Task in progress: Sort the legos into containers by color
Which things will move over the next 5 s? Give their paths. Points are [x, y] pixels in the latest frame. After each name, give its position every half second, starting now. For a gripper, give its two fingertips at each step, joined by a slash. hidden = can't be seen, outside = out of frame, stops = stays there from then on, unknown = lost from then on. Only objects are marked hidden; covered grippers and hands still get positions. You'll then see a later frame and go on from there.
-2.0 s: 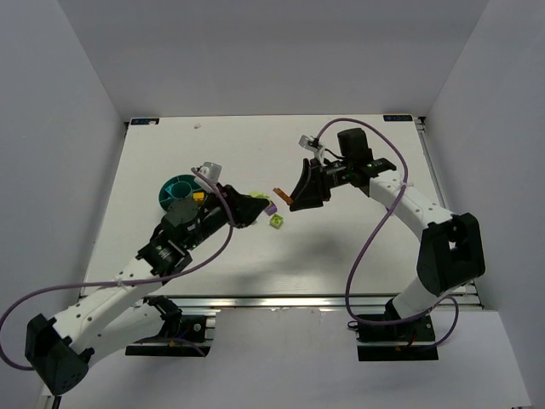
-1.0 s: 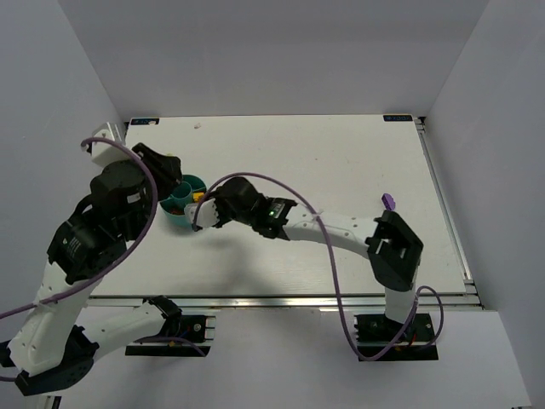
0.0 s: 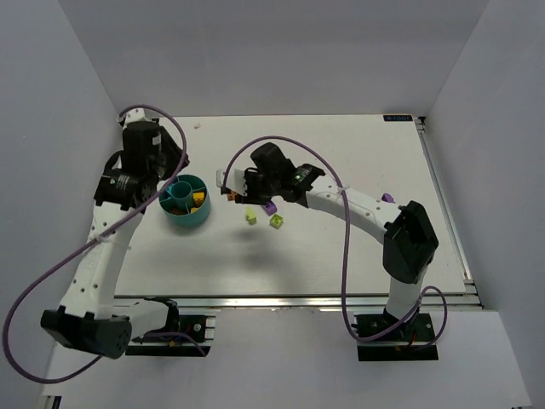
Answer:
orange flat lego: [233, 196] [254, 188] [262, 180] [266, 177] [266, 178] [266, 178] [266, 185] [266, 191] [266, 192] [248, 193] [204, 199]
lime green lego: hidden [197, 164] [193, 174] [192, 175] [190, 178] [193, 183] [196, 187] hidden hidden hidden hidden
robot's left gripper: [175, 161]/[186, 154] [191, 164]/[201, 160] [187, 172]/[197, 170] [186, 173]/[196, 170] [184, 176]/[194, 174] [180, 178]/[195, 176] [191, 163]/[203, 159] [243, 193]/[254, 185] [260, 190]/[267, 184] [259, 191]/[261, 190] [191, 197]/[192, 194]
robot's right gripper: [245, 199]/[245, 189] [265, 193]/[266, 183] [272, 188]/[275, 177] [275, 185]/[278, 175] [275, 186]/[278, 176] [275, 186]/[278, 176] [273, 191]/[275, 181] [273, 198]/[274, 187] [273, 198]/[274, 187] [272, 204]/[276, 177] [290, 187]/[290, 187]

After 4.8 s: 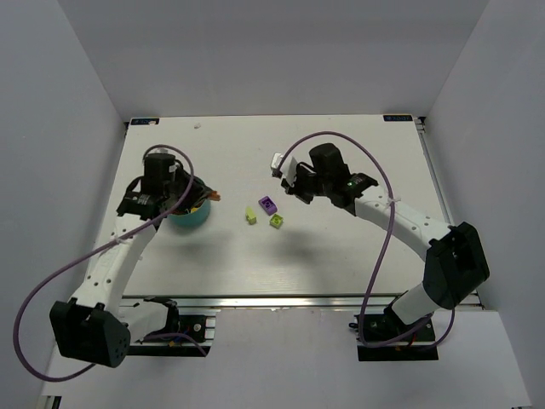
orange flat lego: [212, 196] [185, 206] [175, 208] [176, 207] [175, 208] hidden hidden hidden hidden hidden hidden
lime green square lego: [276, 221] [276, 221] [276, 221] [276, 221] [276, 221] [276, 221] hidden hidden hidden hidden [209, 164]
robot's left gripper: [209, 193]/[211, 190] [170, 214]/[171, 211] [170, 203]/[172, 200] [165, 213]/[177, 190] [179, 198]/[191, 181] [196, 195]/[210, 180] [195, 203]/[208, 189] [193, 204]/[207, 190] [192, 204]/[206, 190] [191, 206]/[206, 192] [180, 199]/[197, 186]
robot's right gripper: [286, 190]/[286, 189] [291, 186]/[291, 186] [296, 184]/[296, 184] [307, 187]/[316, 172] [324, 202]/[341, 187] [280, 229]/[291, 209] [272, 221]/[281, 209] [272, 221]/[276, 214] [272, 224]/[278, 215] [268, 225]/[272, 217] [209, 171]/[213, 165]

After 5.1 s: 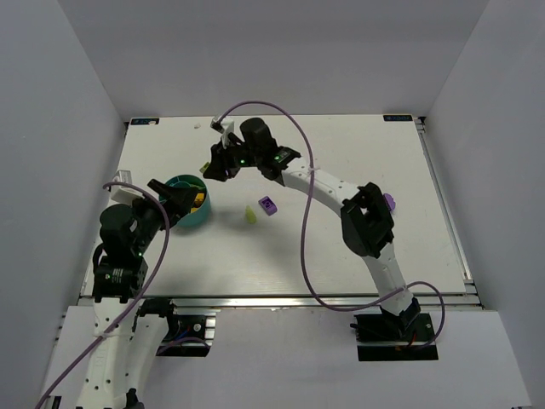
lime green square lego: [205, 168] [196, 168] [190, 178] [191, 178] [191, 179] hidden hidden [193, 187] hidden hidden hidden
robot's left gripper: [179, 200]/[196, 187] [174, 209]/[191, 195] [173, 212]/[190, 198] [173, 212]/[190, 198] [173, 213]/[190, 198] [173, 213]/[190, 199] [173, 213]/[190, 198] [198, 203]/[207, 195] [243, 218]/[263, 204] [243, 212]/[259, 203] [244, 219]/[254, 214]
robot's right gripper: [204, 175]/[209, 169] [194, 175]/[199, 171] [189, 183]/[195, 179] [188, 184]/[197, 177] [187, 185]/[197, 177] [188, 185]/[196, 178] [188, 185]/[196, 178] [253, 152]/[261, 139] [327, 179]/[336, 169] [340, 180]/[350, 172] [343, 179]/[353, 172]

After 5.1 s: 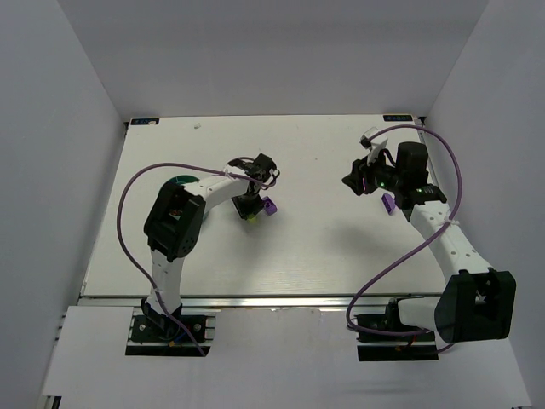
pale lime sloped lego: [250, 216] [227, 184] [197, 174] [192, 178] [190, 182] hidden hidden hidden hidden [189, 183] [189, 183]
purple rounded lego: [388, 203] [388, 203] [388, 203] [388, 203] [388, 203] [388, 203] [388, 203] [387, 203] [374, 199] [338, 191] [317, 198]
robot's left gripper: [245, 218]/[252, 215] [233, 183]/[239, 180] [186, 174]/[192, 170] [186, 177]/[191, 173] [183, 178]/[194, 171] [194, 174]/[216, 162] [203, 176]/[225, 164] [209, 186]/[229, 174] [228, 185]/[244, 173] [281, 197]/[297, 187] [301, 195]/[315, 186]
robot's right gripper: [343, 179]/[353, 172] [344, 178]/[352, 172] [344, 178]/[352, 171] [344, 178]/[352, 171] [343, 178]/[352, 171] [350, 183]/[364, 175] [381, 197]/[397, 190] [387, 207]/[398, 202] [377, 206]/[382, 204] [335, 196]/[337, 191] [315, 203]/[316, 197]

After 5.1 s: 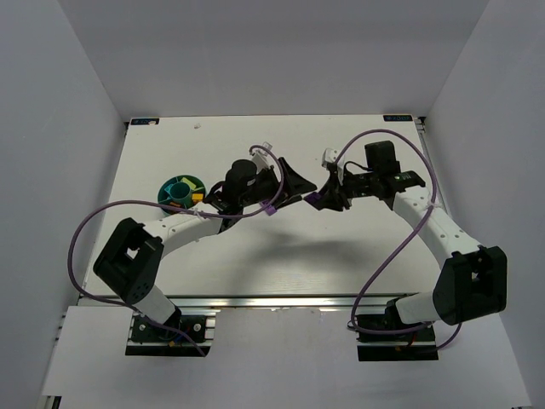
purple rounded lego: [313, 199] [310, 202] [312, 201] [311, 202] [291, 207] [211, 185] [188, 184] [179, 186] [180, 190] hidden hidden
robot's left gripper: [303, 197]/[316, 187] [311, 195]/[317, 191] [308, 198]/[318, 193] [309, 197]/[317, 194] [282, 204]/[291, 201] [205, 182]/[216, 179] [168, 177]/[178, 173] [170, 178]/[181, 174] [170, 184]/[182, 180] [171, 183]/[189, 176] [194, 195]/[210, 185]
robot's right gripper: [313, 204]/[314, 198] [310, 203]/[312, 197] [312, 201]/[314, 195] [313, 200]/[315, 194] [311, 204]/[321, 181] [319, 205]/[319, 205] [319, 206]/[319, 206] [319, 206]/[319, 205] [317, 211]/[321, 200] [305, 210]/[311, 198] [263, 210]/[276, 196]

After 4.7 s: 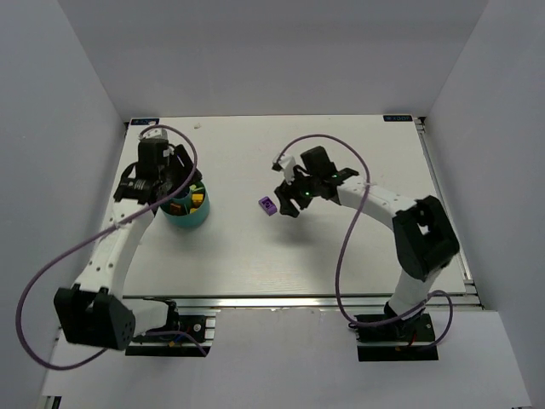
purple rectangular lego: [267, 205] [267, 205] [268, 206] [266, 202] [260, 205] [238, 196] [208, 190] [181, 191] [180, 189] [180, 192] hidden
robot's left gripper: [181, 183]/[200, 173] [197, 200]/[212, 189] [208, 198]/[219, 187] [241, 202]/[251, 191] [261, 206]/[268, 199] [264, 202]/[268, 199] [193, 181]/[199, 177] [173, 184]/[180, 181] [172, 181]/[179, 178] [167, 182]/[192, 171] [229, 181]/[251, 175]
robot's right gripper: [281, 212]/[291, 197] [263, 210]/[276, 198] [270, 213]/[276, 207] [267, 211]/[269, 202] [266, 215]/[267, 206] [266, 221]/[269, 197] [282, 205]/[283, 203] [287, 202]/[287, 202] [291, 202]/[291, 202] [296, 207]/[304, 184] [330, 179]/[348, 163]

